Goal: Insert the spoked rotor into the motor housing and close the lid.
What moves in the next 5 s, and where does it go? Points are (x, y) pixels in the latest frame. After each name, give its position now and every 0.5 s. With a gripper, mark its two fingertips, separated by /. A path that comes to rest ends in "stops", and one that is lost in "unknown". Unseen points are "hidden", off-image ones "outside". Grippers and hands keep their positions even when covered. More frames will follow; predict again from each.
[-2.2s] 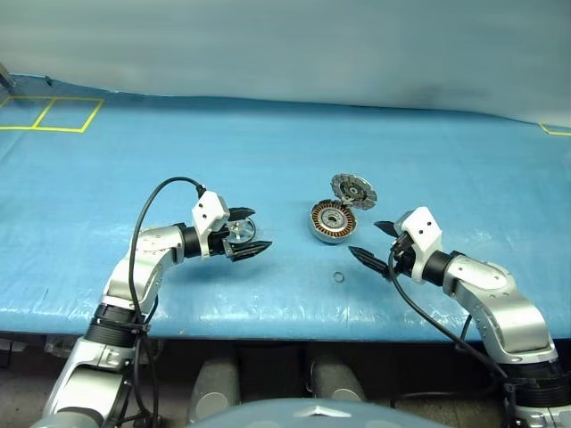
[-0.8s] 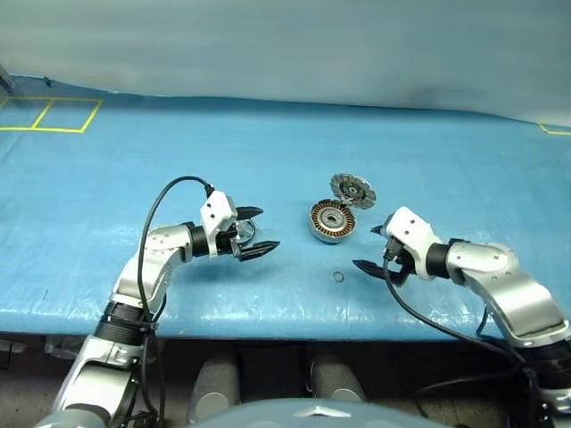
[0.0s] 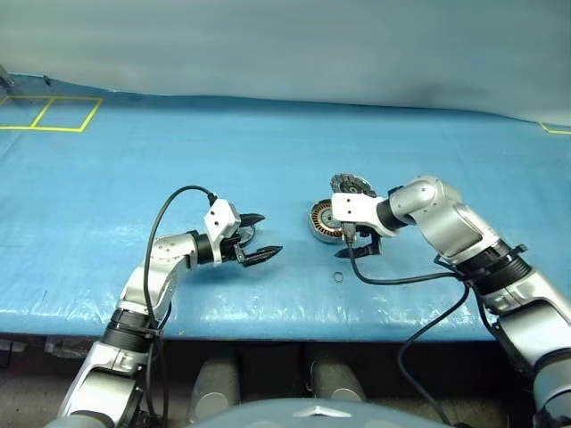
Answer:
motor housing with copper coils: (332, 221) (324, 226) (314, 232) (303, 238) (286, 247) (277, 251) stops
round metal motor lid: (353, 191) (344, 195) (333, 201) (322, 207) (299, 214) (287, 216) stops
left gripper: (265, 218)/(283, 247) (255, 215)/(273, 245) (244, 211)/(263, 240) (233, 207)/(253, 235) (232, 208)/(253, 236) (232, 208)/(253, 236) (237, 211)/(256, 241) (254, 226)/(268, 261) (271, 242)/(280, 282) (280, 250)/(287, 292) (280, 248)/(286, 290)
right gripper: (340, 219)/(334, 255) (331, 219)/(325, 254) (321, 222)/(314, 255) (310, 225)/(303, 257) (286, 234)/(294, 268) (276, 238)/(288, 275) (278, 233)/(287, 275) (319, 238)/(311, 271) (352, 248)/(330, 272) (353, 258)/(332, 278) (347, 267)/(335, 279)

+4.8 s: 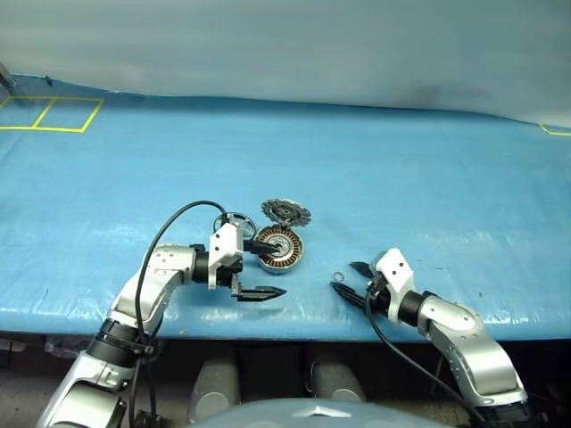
small metal ring: (338, 276) (334, 268) (314, 254) (294, 245) (280, 246) stops
left gripper: (280, 250)/(286, 292) (277, 245)/(284, 286) (268, 240)/(277, 280) (259, 234)/(271, 272) (253, 229)/(267, 265) stops
right gripper: (349, 264)/(330, 283) (338, 263)/(330, 272) (318, 250)/(310, 260) (297, 239)/(291, 251) (283, 239)/(277, 251) (280, 240)/(275, 251) (278, 240)/(273, 251) (278, 240)/(273, 251) (278, 240)/(273, 251) (279, 234)/(272, 251) (274, 235)/(271, 238)

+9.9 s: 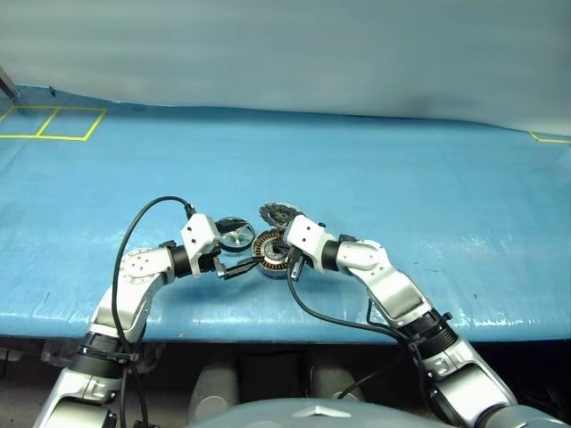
left gripper: (247, 222)/(264, 258) (247, 222)/(264, 258) (248, 221)/(265, 257) (248, 221)/(265, 257) (243, 216)/(257, 252) (230, 203)/(240, 236) (230, 205)/(228, 228) (232, 210)/(226, 232) (236, 204)/(225, 226) (242, 207)/(225, 226) (242, 212)/(225, 229)
right gripper: (274, 243)/(272, 247) (275, 243)/(273, 247) (276, 246)/(274, 250) (277, 248)/(275, 251) (281, 249)/(279, 252) (299, 257)/(297, 259) (308, 261)/(307, 263) stops

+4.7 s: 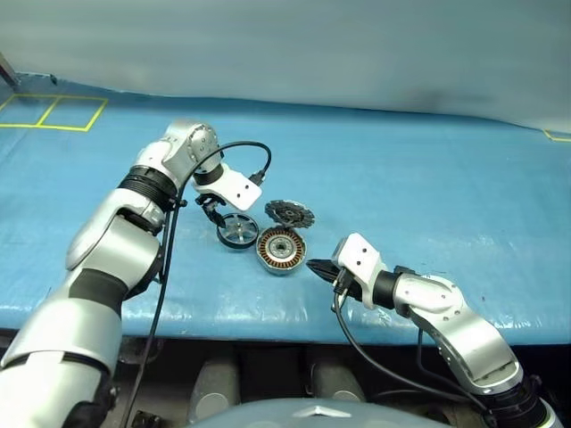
spoked rotor: (237, 231) (236, 231) (235, 231) (230, 233) (228, 235) (250, 227) (267, 227) (273, 230) (275, 233) (279, 236) (281, 242)
left gripper: (244, 209)/(225, 227) (240, 215)/(226, 230) (237, 221)/(227, 232) (230, 226)/(222, 235) (227, 229)/(219, 238) (248, 217)/(239, 233) (264, 217)/(256, 233) (270, 220)/(261, 235) (271, 223)/(263, 239) stops
right gripper: (307, 261)/(306, 264) (307, 261)/(306, 264) (306, 261)/(305, 263) (307, 258)/(307, 261) (312, 256)/(311, 259) (316, 257)/(315, 260) (315, 258)/(314, 260) (313, 266)/(313, 268) stops

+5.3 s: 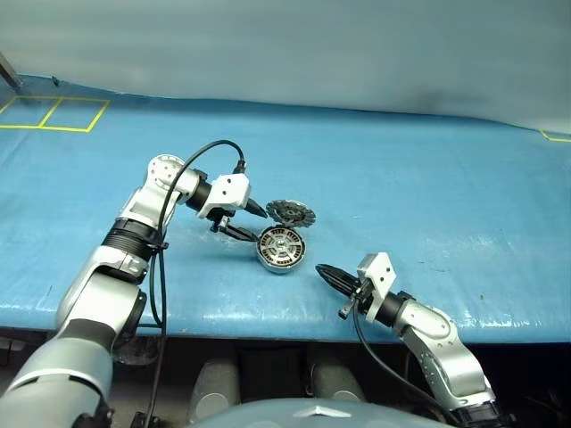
round metal motor lid: (290, 213) (289, 214) (288, 214) (280, 235) (277, 245) stops
left gripper: (268, 216)/(258, 239) (266, 223)/(268, 249) (250, 229)/(258, 251) (237, 222)/(247, 244) (239, 220)/(250, 241) (242, 221)/(252, 242) (242, 222)/(252, 243) (242, 223)/(252, 243) (241, 224)/(252, 243) (256, 233)/(259, 241) (259, 238)/(260, 241)
right gripper: (317, 265)/(316, 267) (332, 225)/(331, 228) (298, 193)/(297, 196) (278, 219)/(277, 223) (269, 233)/(268, 236) (274, 232)/(263, 247) (281, 228)/(260, 254) (279, 229)/(260, 254) stops

